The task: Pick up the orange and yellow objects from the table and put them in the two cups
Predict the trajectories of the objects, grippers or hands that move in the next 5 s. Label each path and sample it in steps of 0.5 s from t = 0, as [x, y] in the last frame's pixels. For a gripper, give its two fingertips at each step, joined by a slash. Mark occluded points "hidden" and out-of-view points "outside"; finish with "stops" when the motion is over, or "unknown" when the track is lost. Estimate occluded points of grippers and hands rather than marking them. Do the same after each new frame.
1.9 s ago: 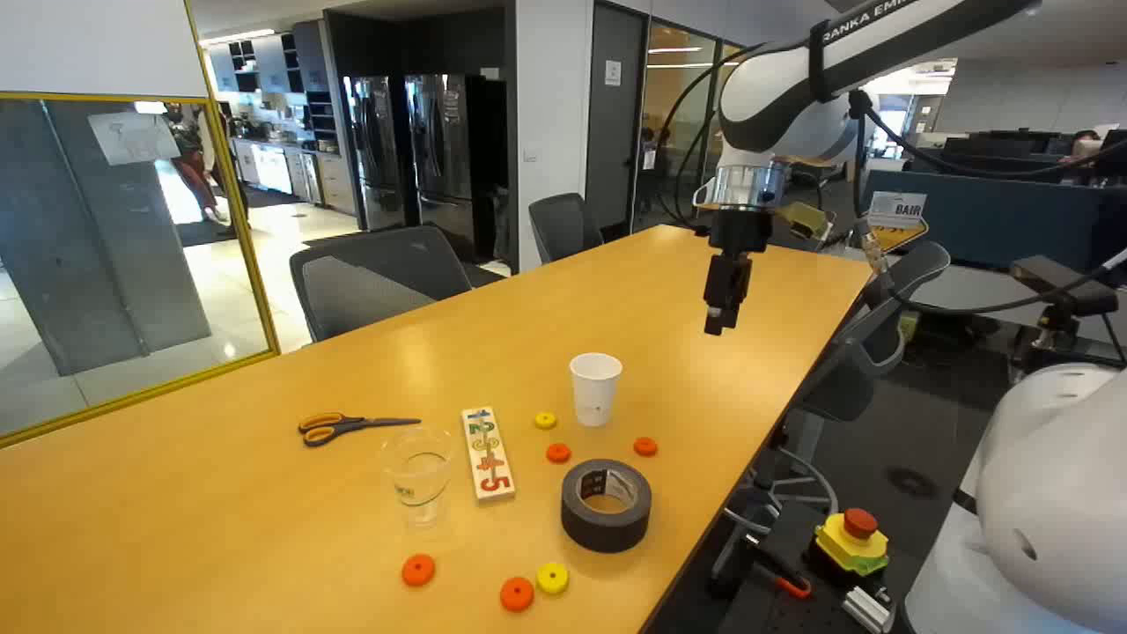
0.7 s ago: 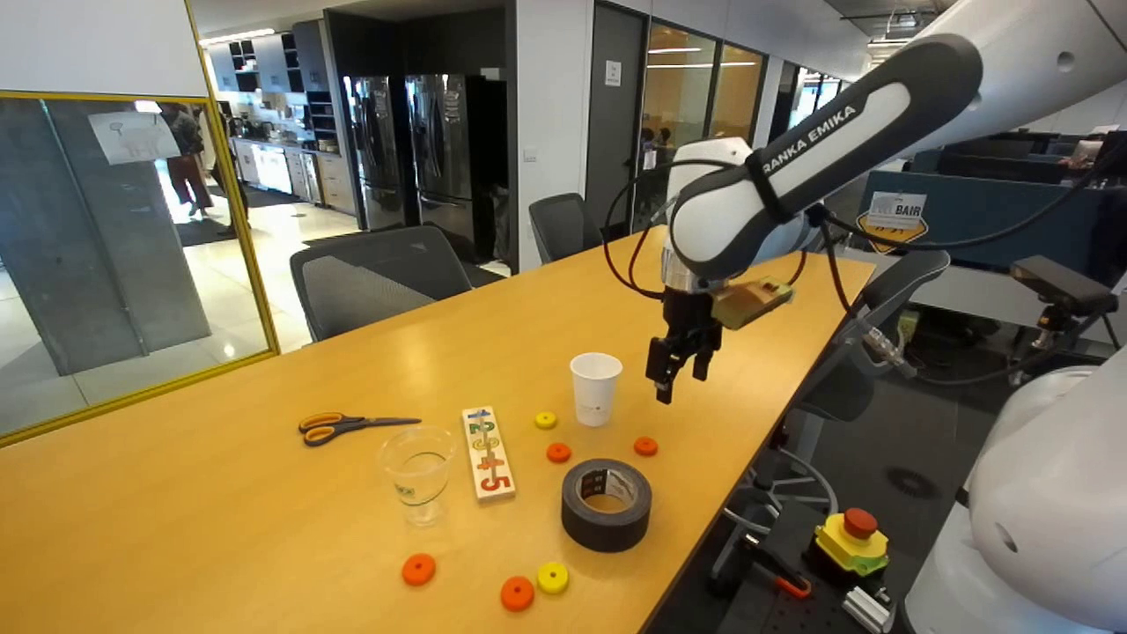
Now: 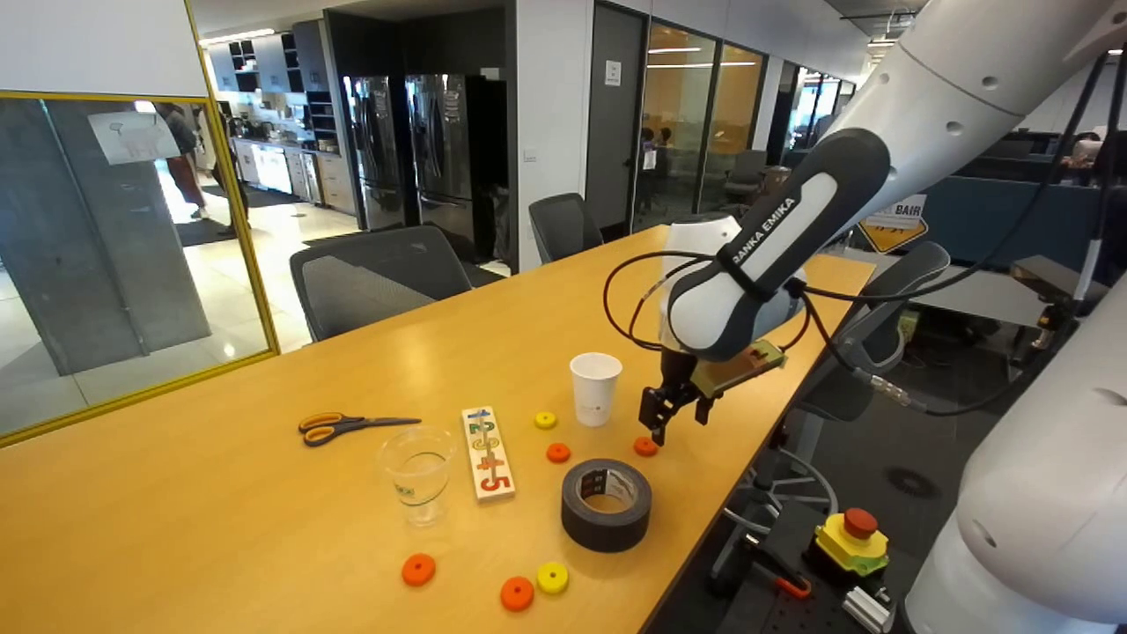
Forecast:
orange disc: [645, 446] [640, 441] [638, 441] [637, 442] [636, 442] [636, 442] [642, 426] [642, 389] [622, 372] [601, 361] [591, 356]
gripper: [699, 422]/[660, 442] [677, 434]/[638, 452] [658, 429]/[619, 447] [656, 432]/[618, 449] [656, 433]/[618, 450] [644, 436]/[622, 447] [647, 433]/[630, 441] [650, 382]/[633, 391] [631, 363]/[614, 371] [605, 359]/[587, 366] [597, 352]/[579, 358]

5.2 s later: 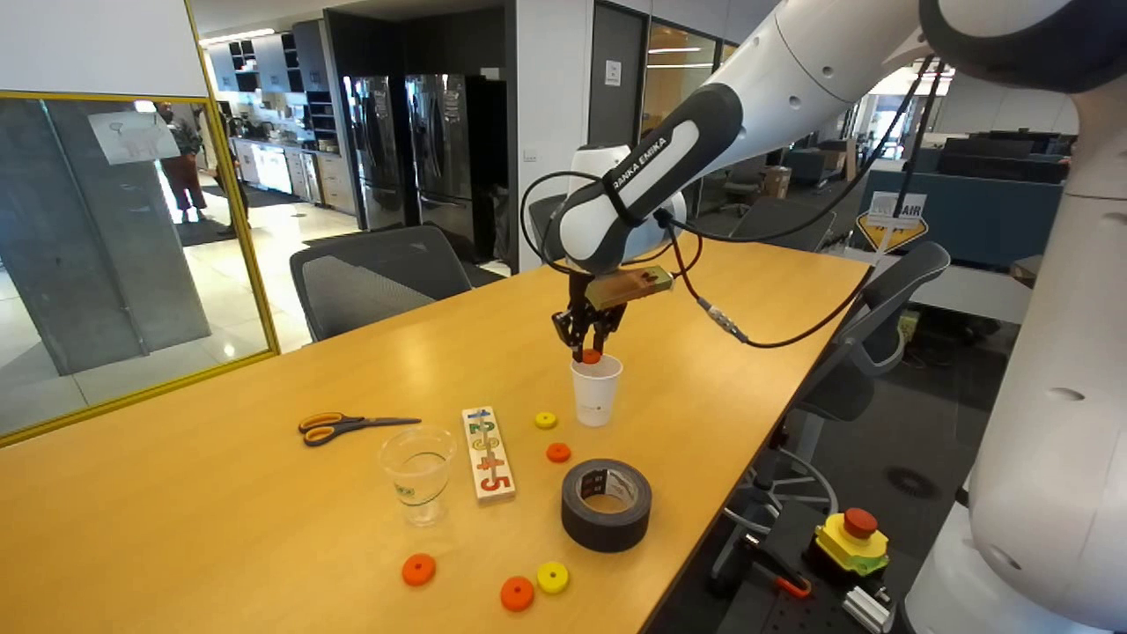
gripper: [597, 353]/[580, 360] [598, 353]/[581, 360] [605, 343]/[570, 357] [576, 326]/[539, 344] [550, 363]/[512, 385] [564, 399]/[527, 425] [576, 425]/[538, 452] [578, 440]/[540, 465] [577, 440]/[539, 464] [574, 440]/[538, 462] [563, 445]/[545, 455]

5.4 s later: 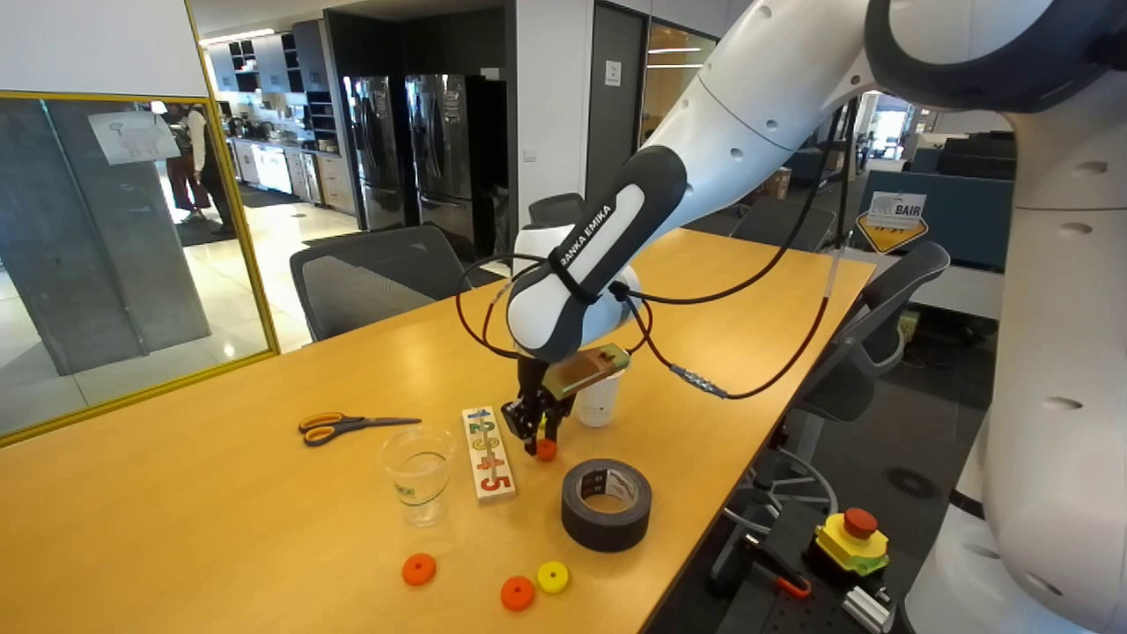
orange disc: [544, 449] [527, 393] [547, 356] [570, 346] [588, 344] [597, 350] hidden hidden hidden hidden hidden
gripper: [549, 441]/[532, 452] [525, 390]/[507, 400] [553, 347]/[536, 358] [576, 339]/[558, 349] [596, 337]/[578, 347] [606, 346]/[587, 355] [611, 341]/[572, 361] [569, 343]/[533, 368] [547, 381]/[523, 406] [558, 401]/[548, 428] [554, 401]/[548, 429]

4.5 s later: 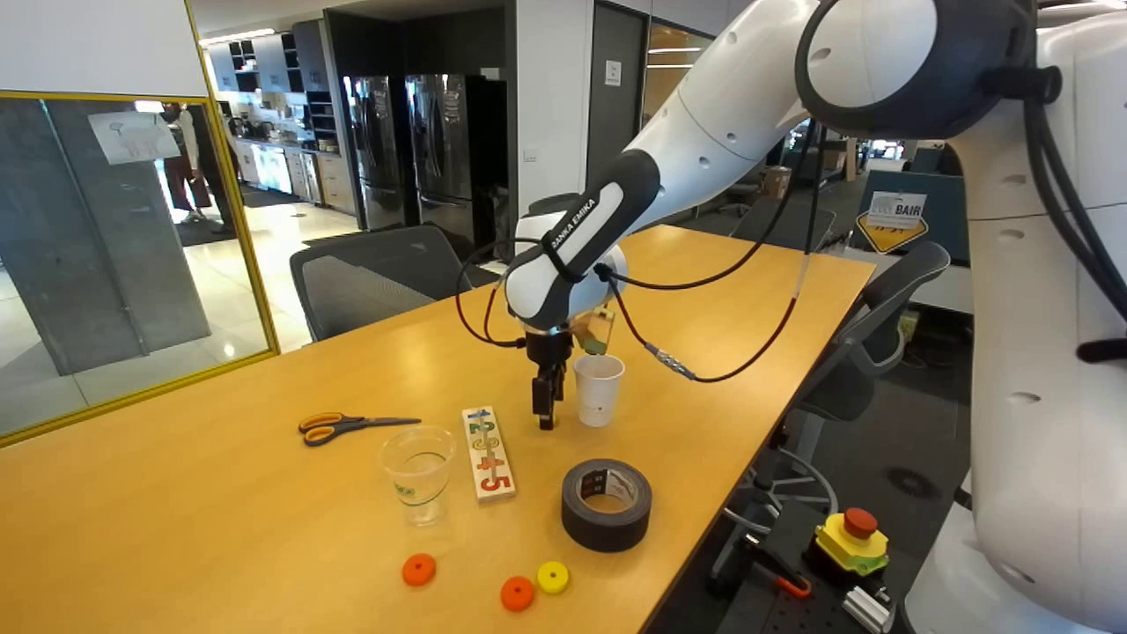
yellow disc: [546, 419] [546, 419] [546, 419] [546, 418] [540, 413] [519, 402] [479, 390] [445, 397] [423, 421] [423, 429] [425, 481]
gripper: [558, 401]/[549, 428] [554, 401]/[548, 429] [551, 401]/[547, 430] [549, 403]/[545, 431] [545, 410]/[543, 423] [529, 401]/[527, 414] [475, 380]/[471, 395] [445, 389]/[441, 406] [423, 414]/[417, 431] [423, 424]/[417, 440] [430, 418]/[418, 449]

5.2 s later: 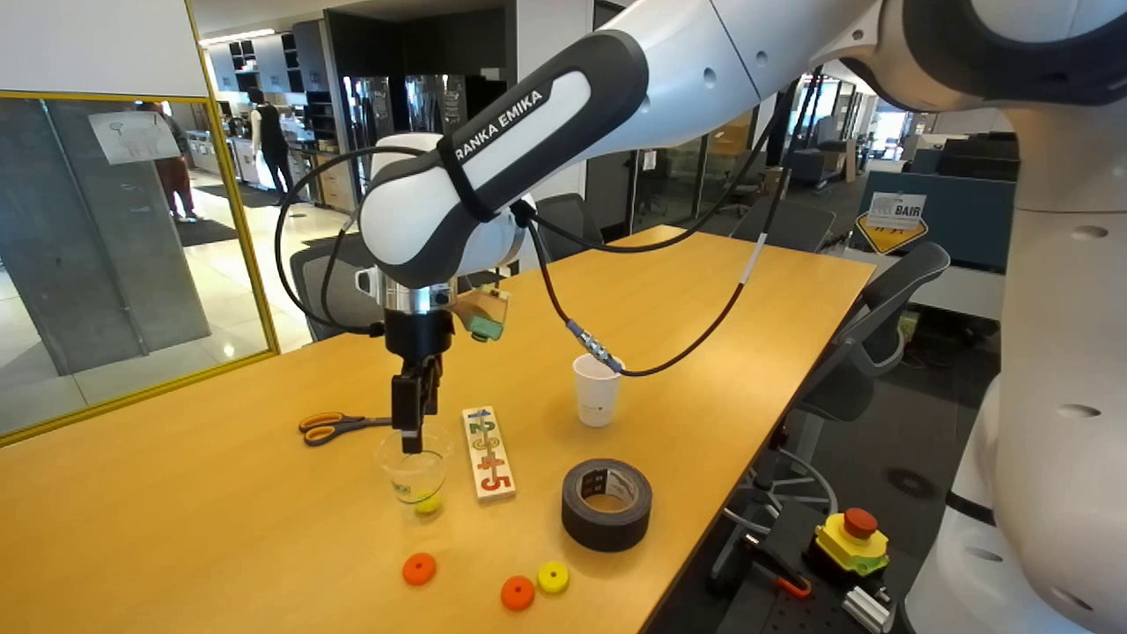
orange disc: [417, 569] [417, 569] [417, 569] [417, 569] [417, 569] [417, 569] [417, 569] [417, 569] [427, 559] [456, 550] [486, 472]
gripper: [429, 413]/[415, 449] [436, 407]/[410, 451] [464, 454]/[423, 508] [478, 501]/[431, 555] [473, 531]/[426, 584] [457, 534]/[408, 585] [448, 536]/[398, 587] [440, 542]/[398, 586] [426, 546]/[402, 569] [459, 537]/[438, 560] [484, 464]/[464, 485]

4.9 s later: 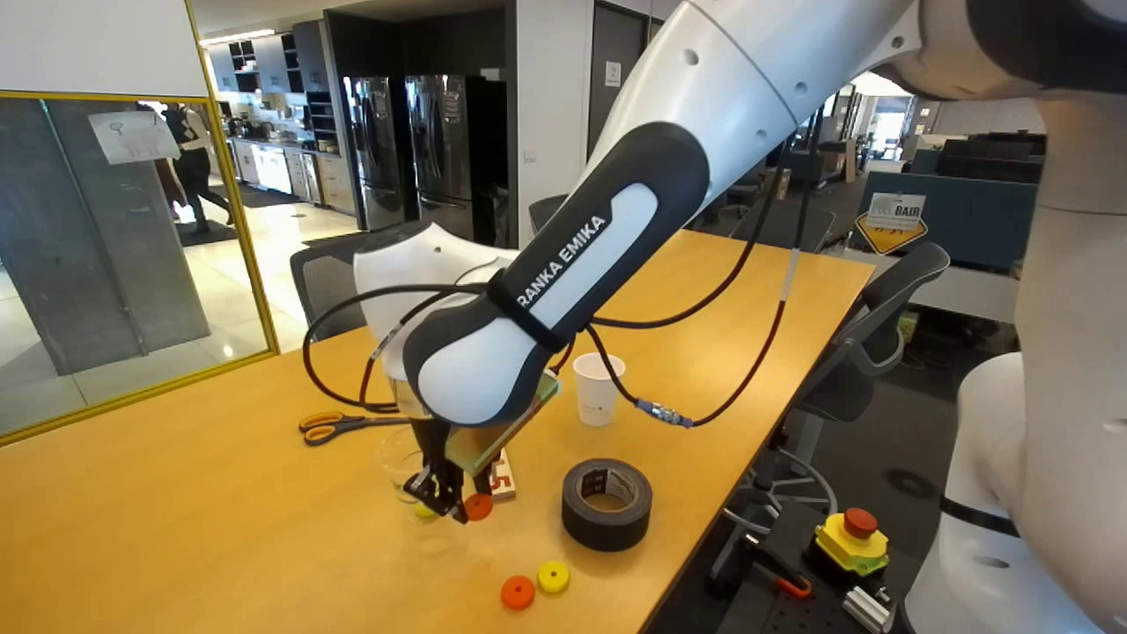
orange disc: [477, 507] [514, 379] [581, 336] [596, 351] [595, 361] hidden hidden hidden hidden hidden hidden
gripper: [482, 494]/[462, 517] [520, 364]/[500, 380] [588, 328]/[569, 339] [607, 345]/[587, 354] [603, 358]/[583, 365] [607, 354]/[586, 360] [613, 351]/[574, 363] [584, 358]/[543, 379] [553, 412]/[520, 444] [555, 471]/[548, 516] [549, 527]/[570, 579]

